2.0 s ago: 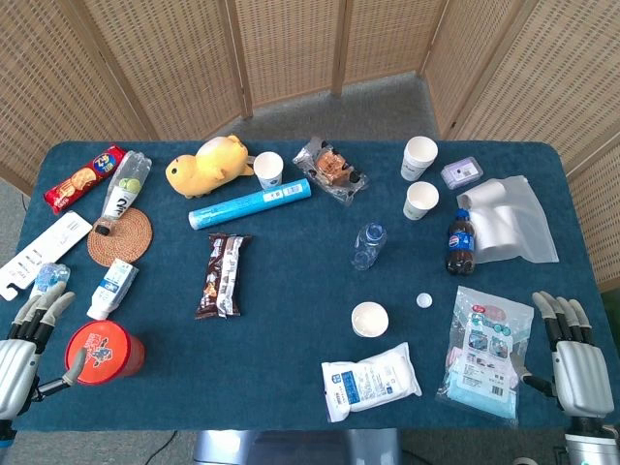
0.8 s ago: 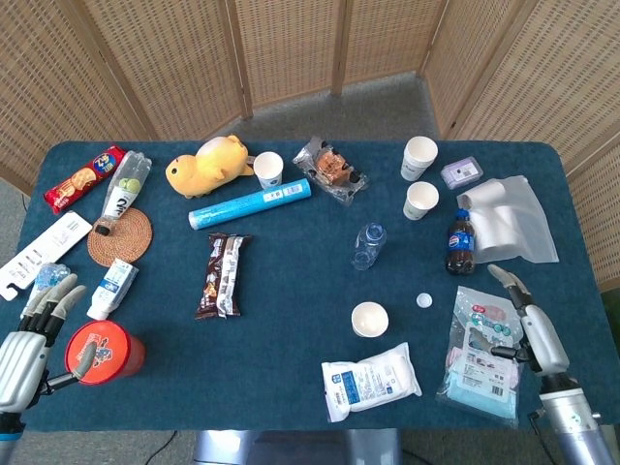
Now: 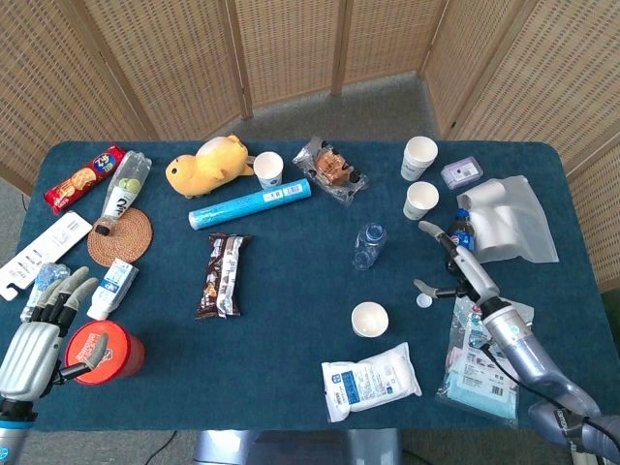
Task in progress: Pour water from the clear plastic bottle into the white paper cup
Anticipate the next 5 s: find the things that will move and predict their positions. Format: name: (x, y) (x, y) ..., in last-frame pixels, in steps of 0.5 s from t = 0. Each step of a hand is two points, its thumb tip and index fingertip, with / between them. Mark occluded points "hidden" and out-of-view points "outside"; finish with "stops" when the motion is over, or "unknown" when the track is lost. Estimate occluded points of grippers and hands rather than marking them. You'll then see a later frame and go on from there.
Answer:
clear plastic bottle: (369, 246) (369, 246) (369, 246) (367, 246) (366, 252) (376, 251) (401, 242) (423, 246) (414, 265) (410, 276) (406, 281)
left hand: (105, 334)/(97, 279) (101, 333)/(91, 278) (93, 335)/(82, 280) (87, 336)/(74, 281) (79, 337)/(66, 282) (80, 335)/(67, 281) (80, 334)/(69, 278) (74, 332)/(62, 274) (68, 334)/(55, 275) stops
right hand: (416, 281)/(419, 224) (390, 268)/(391, 214) (369, 267)/(369, 214) (355, 266)/(356, 213) (350, 261)/(352, 232) (357, 254)/(362, 238) (379, 246)/(387, 229) (400, 252)/(409, 228) (399, 262)/(402, 246) (399, 270)/(396, 258) (398, 276)/(391, 265)

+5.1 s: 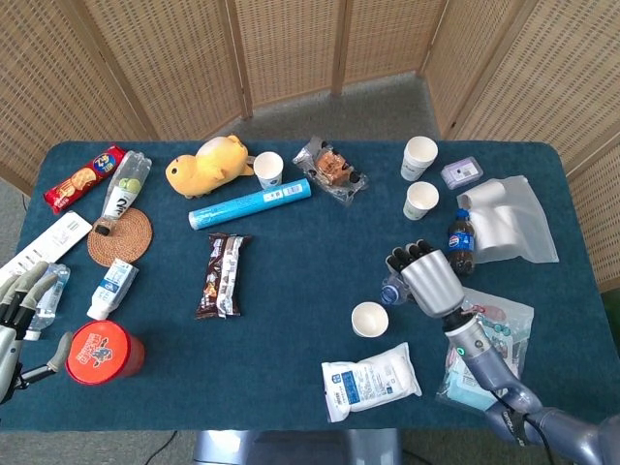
clear plastic bottle: (406, 282) (406, 283) (402, 284) (398, 281) (400, 275) (402, 271) (405, 269) (408, 271) stops
left hand: (69, 333)/(56, 275) (73, 332)/(61, 274) (76, 330)/(65, 273) (75, 330)/(63, 273) (75, 330)/(65, 273) (77, 330)/(67, 272) (79, 329)/(70, 270) (82, 329)/(73, 270) stops
right hand: (398, 277)/(389, 266) (395, 281)/(379, 276) (392, 281)/(373, 280) (389, 278)/(369, 278) (389, 274)/(369, 274) (391, 271)/(370, 271) (393, 269)/(373, 269) (396, 271)/(375, 272) (397, 271)/(376, 273) (396, 272)/(375, 274) (394, 275)/(372, 277)

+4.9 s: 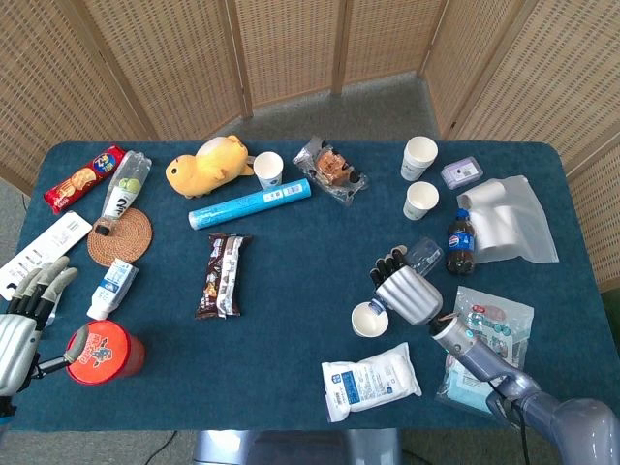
clear plastic bottle: (408, 274) (405, 279) (406, 277) (407, 274) (406, 276) (400, 282) (397, 283) (399, 267) (401, 253) (393, 252) (390, 252)
right hand: (394, 274)/(373, 276) (391, 279)/(370, 282) (392, 277)/(371, 280) (392, 275)/(370, 278) (392, 275)/(369, 278) (388, 280)/(368, 281) (387, 279)/(372, 273) (383, 267)/(385, 246) (379, 260)/(390, 232) (371, 256)/(381, 237) (368, 255)/(376, 237)

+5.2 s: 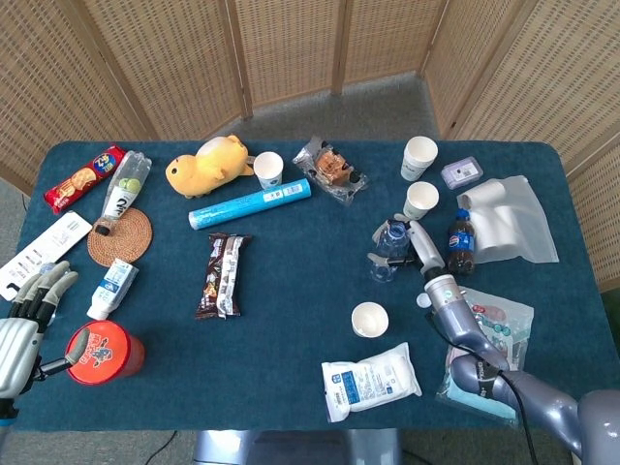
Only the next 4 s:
left hand: (86, 329)/(77, 273) (87, 329)/(78, 273) (90, 330)/(81, 274) (89, 331)/(80, 275) (84, 331)/(76, 275) (81, 331)/(72, 275) (74, 335)/(65, 279) (63, 340)/(53, 287) (55, 343)/(42, 293)
right hand: (368, 255)/(375, 236) (374, 255)/(378, 236) (381, 257)/(383, 233) (380, 263)/(383, 224) (379, 262)/(387, 208) (398, 249)/(406, 198) (445, 246)/(453, 201) (502, 272)/(514, 232) (535, 293)/(554, 254)

